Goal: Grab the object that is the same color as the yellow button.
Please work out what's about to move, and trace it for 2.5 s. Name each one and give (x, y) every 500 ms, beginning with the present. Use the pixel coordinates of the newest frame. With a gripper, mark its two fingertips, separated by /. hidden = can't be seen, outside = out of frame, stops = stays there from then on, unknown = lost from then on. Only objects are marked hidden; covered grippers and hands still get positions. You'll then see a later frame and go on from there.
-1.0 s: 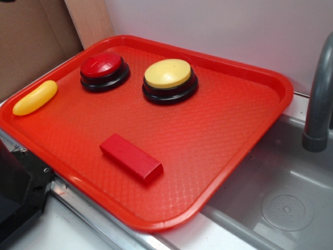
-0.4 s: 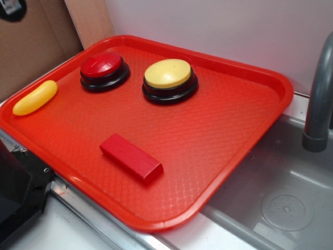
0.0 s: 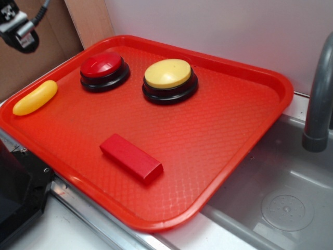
yellow toy banana: (36, 98) (36, 98) (38, 97) (39, 98) (40, 92) (42, 76)
robot's right gripper: (3, 24)/(29, 35) (19, 61)/(44, 69) (27, 84)/(51, 93) (33, 96)/(55, 104) (35, 96)/(50, 100) (52, 60)/(68, 64)

